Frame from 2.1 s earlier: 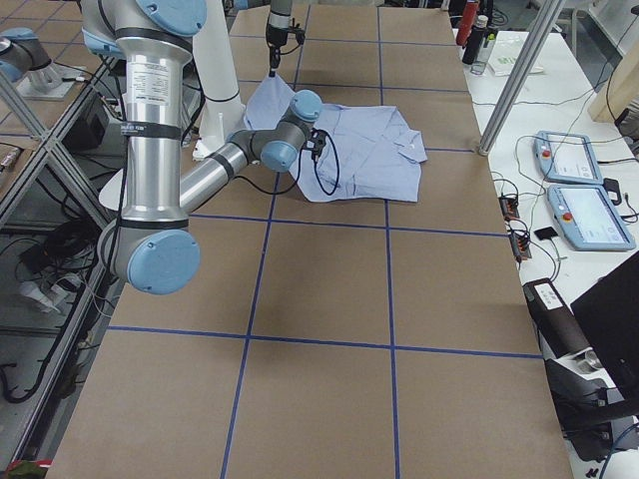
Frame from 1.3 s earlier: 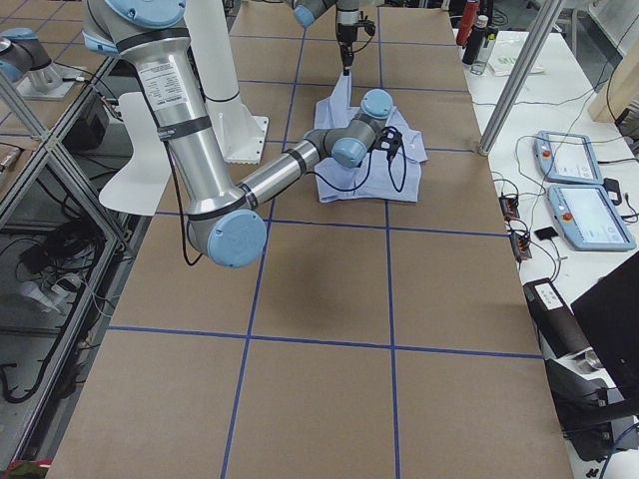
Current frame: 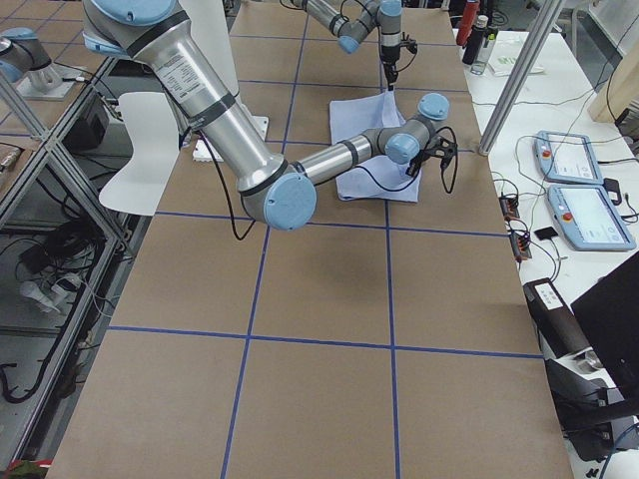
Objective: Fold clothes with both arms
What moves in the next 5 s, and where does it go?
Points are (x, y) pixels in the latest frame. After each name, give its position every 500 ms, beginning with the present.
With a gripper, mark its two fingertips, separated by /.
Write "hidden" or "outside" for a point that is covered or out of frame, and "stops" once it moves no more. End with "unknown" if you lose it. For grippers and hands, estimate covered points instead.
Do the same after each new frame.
light blue shirt: (376, 150) (376, 151) (376, 152) (376, 153) (376, 153) (376, 153) (376, 153) (368, 156) (354, 163) (340, 170) (327, 175)
robot's right gripper: (412, 174)/(412, 174) (410, 184)/(410, 184) (408, 185)/(408, 186) (409, 178)/(408, 183) (404, 168)/(397, 186) (366, 176)/(359, 197) (350, 185)/(343, 205) (343, 189)/(339, 203) (337, 195)/(337, 196) (304, 191)/(304, 192) (247, 181)/(247, 181)

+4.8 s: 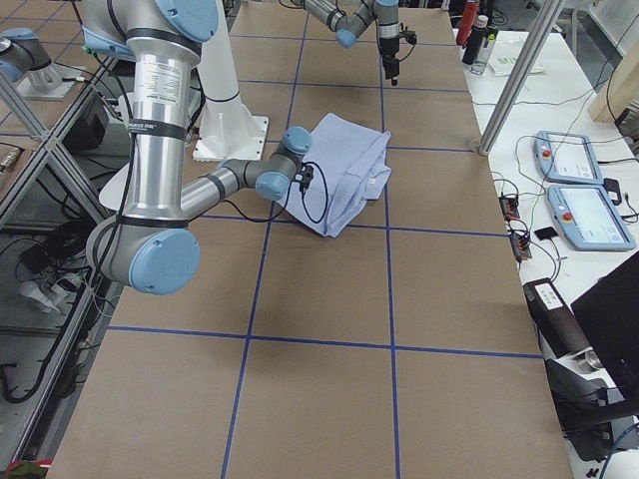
light blue shirt: (332, 174) (321, 176) (310, 178) (304, 179) (304, 179) (304, 179) (304, 179) (305, 177) (360, 151) stops
robot's left gripper: (388, 81)/(393, 87) (387, 80)/(392, 86) (368, 89)/(372, 95) (336, 110)/(341, 116) (326, 118)/(330, 125) (322, 120)/(326, 127) (322, 124)/(324, 127) (330, 121)/(330, 121) (369, 109)/(369, 110) (405, 115)/(405, 116) (416, 117)/(416, 117)
robot's right gripper: (272, 190)/(272, 190) (232, 173)/(231, 175) (284, 152)/(274, 168) (330, 134)/(318, 155) (340, 129)/(327, 151) (340, 129)/(328, 151) (341, 129)/(328, 151) (343, 128)/(331, 151) (347, 127)/(336, 151) (350, 126)/(340, 149) (353, 123)/(343, 146)

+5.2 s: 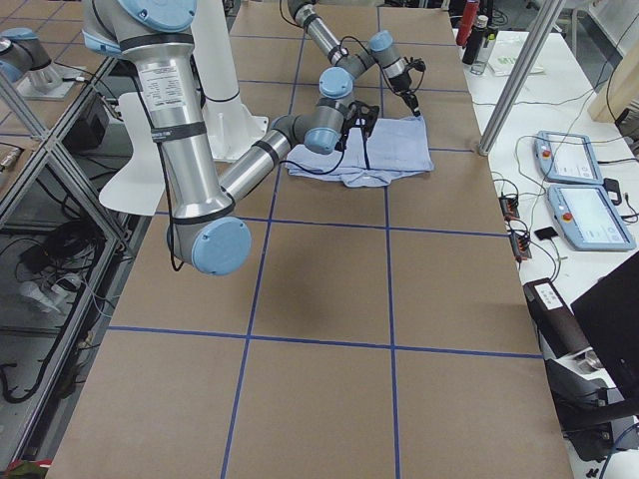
robot's left gripper: (416, 116)/(418, 117) (405, 104)/(410, 107) (388, 85)/(392, 87) (382, 79)/(385, 80) (381, 80)/(384, 81) (381, 80)/(384, 82) (381, 82)/(384, 83) (381, 83)/(384, 84) (381, 83)/(384, 84) (381, 83)/(384, 84) (360, 90)/(366, 89)
robot's right gripper: (353, 123)/(344, 147) (359, 135)/(354, 158) (362, 138)/(362, 158) (369, 141)/(370, 158) (365, 151)/(367, 165) (360, 155)/(362, 168) (360, 160)/(363, 172) (363, 167)/(368, 178) (362, 181)/(368, 192) (363, 174)/(370, 186) (356, 142)/(360, 158)

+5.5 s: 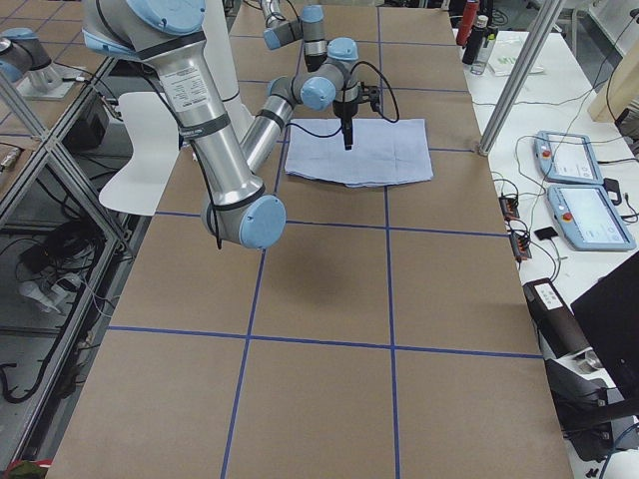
robot's left gripper: (320, 101)/(327, 104) (295, 113)/(300, 120) (293, 116)/(298, 124) (294, 119)/(299, 126) (294, 121)/(298, 127) (294, 123)/(297, 127) (295, 125)/(295, 125) (296, 124)/(296, 124) stops
robot's right gripper: (346, 131)/(349, 149) (335, 130)/(336, 150) (331, 131)/(331, 152) (331, 132)/(331, 152) (331, 132)/(331, 153) (331, 133)/(331, 153) (331, 133)/(331, 154) (325, 133)/(320, 152) (310, 142)/(299, 159) (302, 151)/(288, 165) (301, 155)/(286, 168)

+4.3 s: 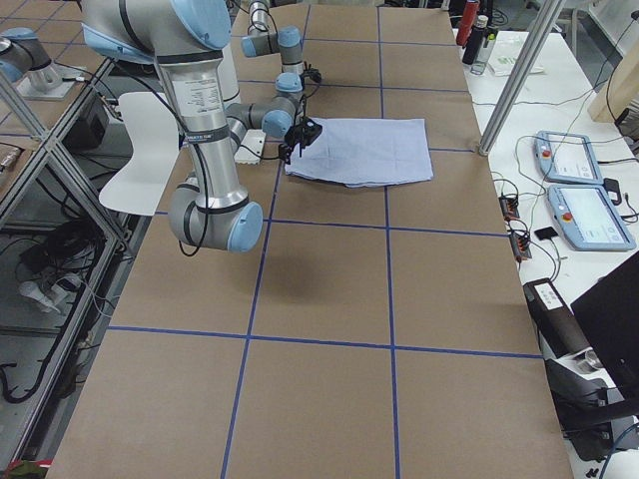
light blue shirt: (359, 153) (359, 153) (359, 153) (359, 153) (359, 152) (360, 152) (360, 152) (361, 152) (352, 151) (339, 151) (334, 151)
robot's left gripper: (300, 123)/(300, 123) (300, 122)/(300, 122) (300, 121)/(300, 121) (300, 121)/(300, 121) (301, 120)/(301, 120) (302, 119)/(302, 119) (302, 119)/(302, 119) (302, 118)/(302, 118) (297, 112)/(297, 112) (284, 104)/(284, 104) (275, 95)/(275, 95)
robot's right gripper: (302, 148)/(289, 163) (302, 154)/(287, 167) (298, 157)/(283, 170) (296, 162)/(282, 174) (295, 164)/(282, 175) (293, 167)/(285, 174) (292, 170)/(289, 172) (293, 168)/(292, 168) (289, 156)/(289, 156) (271, 146)/(270, 146) (269, 136)/(269, 137)

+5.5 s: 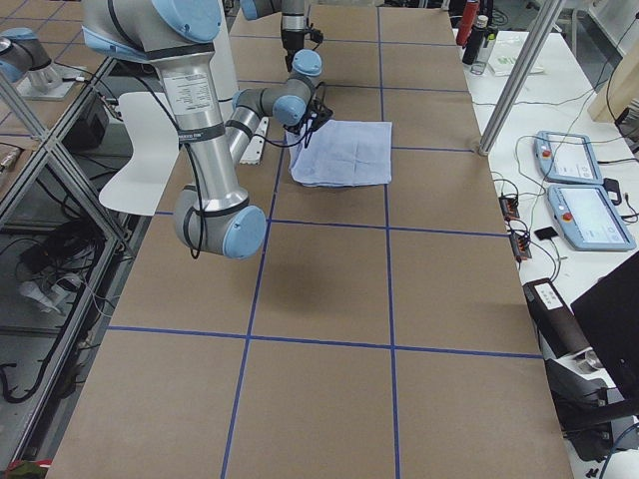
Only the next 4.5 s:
light blue shirt: (339, 151) (347, 151) (354, 152) (358, 152) (361, 153) (362, 155) (364, 155) stops
robot's left gripper: (297, 87)/(297, 87) (331, 93)/(331, 93) (351, 101)/(351, 101) (361, 103)/(361, 103) (370, 106)/(370, 106) (378, 112)/(378, 112) (381, 116)/(381, 116) (383, 112)/(388, 113) (390, 96)/(400, 100) (386, 80)/(393, 86)
robot's right gripper: (300, 133)/(299, 134) (333, 137)/(333, 137) (359, 148)/(358, 148) (372, 144)/(371, 145) (383, 145)/(382, 145) (390, 152)/(390, 152) (392, 153)/(391, 154) (397, 152)/(393, 157) (405, 141)/(394, 157) (401, 131)/(392, 151)

